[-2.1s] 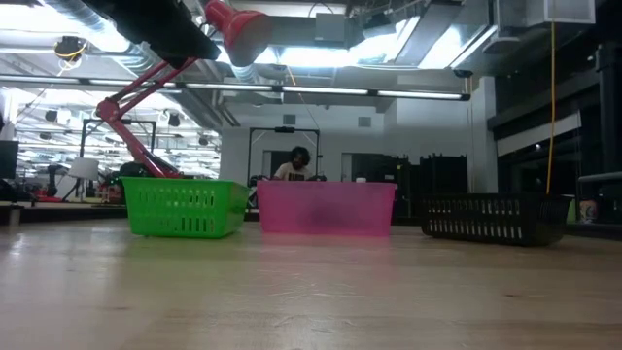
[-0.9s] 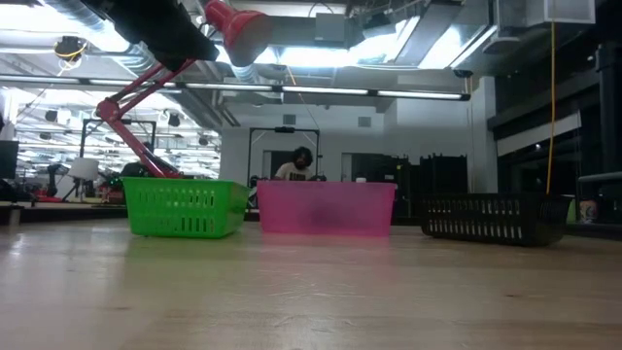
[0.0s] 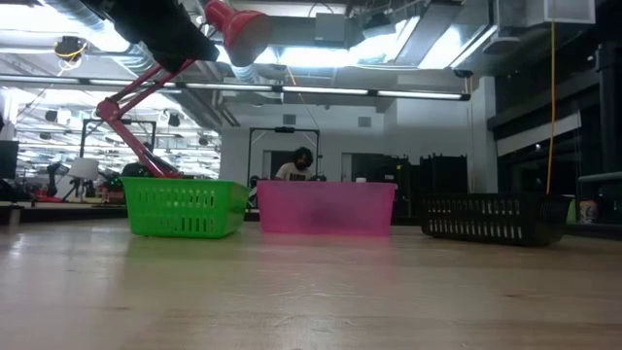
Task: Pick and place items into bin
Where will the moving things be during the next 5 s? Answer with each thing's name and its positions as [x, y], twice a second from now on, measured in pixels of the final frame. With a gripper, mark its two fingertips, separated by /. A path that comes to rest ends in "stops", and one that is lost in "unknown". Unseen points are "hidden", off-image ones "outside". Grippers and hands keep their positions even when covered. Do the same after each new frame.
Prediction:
clear plastic packet: hidden hidden hidden hidden hidden [612, 14] [594, 26] [539, 41] [463, 55] [414, 74] [372, 94]
robot's left gripper: [217, 56]/[217, 55] [217, 56]/[217, 55] [218, 56]/[218, 56] [218, 56]/[218, 56] [218, 56]/[218, 56] [218, 56]/[218, 56] [218, 56]/[218, 56] [223, 60]/[222, 59] [223, 52]/[223, 52] [215, 41]/[214, 41] [208, 56]/[208, 55]
robot's right gripper: outside outside outside outside outside outside outside [525, 28]/[525, 29] [455, 55]/[455, 55] [383, 36]/[383, 37] [348, 66]/[348, 67]

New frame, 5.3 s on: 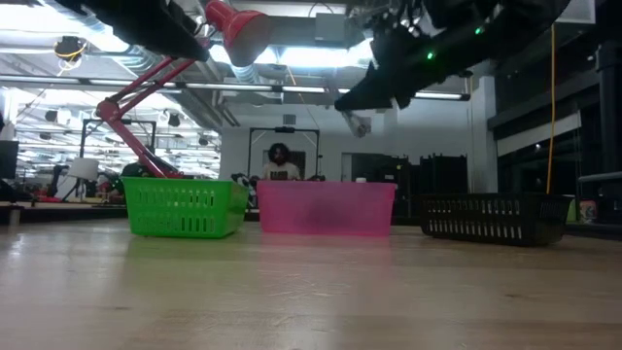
clear plastic packet: [346, 106] [340, 137] [333, 168] [330, 182] hidden hidden hidden hidden hidden hidden hidden
robot's left gripper: [207, 57]/[207, 57] [207, 58]/[207, 58] [207, 58]/[206, 58] [206, 58]/[206, 58] [225, 47]/[225, 47] [211, 77]/[211, 77] [180, 69]/[180, 68] [164, 76]/[164, 76] [169, 84]/[169, 84] stops
robot's right gripper: [338, 101]/[339, 101] [332, 149]/[332, 149] [329, 171]/[329, 171] [331, 177]/[334, 177] [332, 125]/[333, 125] [358, 99]/[358, 99] [383, 69]/[383, 69] [398, 75]/[398, 75] [408, 77]/[408, 77] [416, 70]/[416, 70] [447, 85]/[447, 85]

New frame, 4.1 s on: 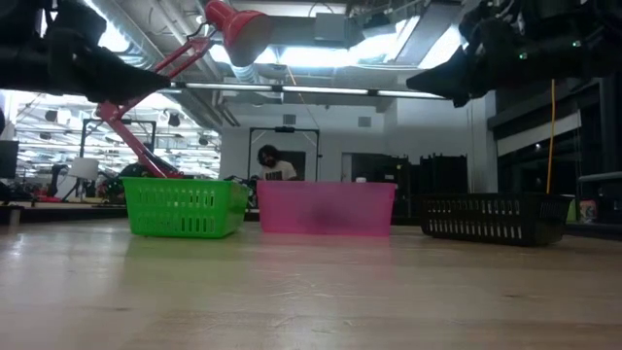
robot's right gripper: [408, 79]/[408, 79] [420, 68]/[420, 68] [451, 95]/[451, 95] [452, 103]/[452, 103] [452, 106]/[452, 106] [502, 64]/[502, 64] [577, 34]/[576, 34] [576, 41]/[575, 41] stops

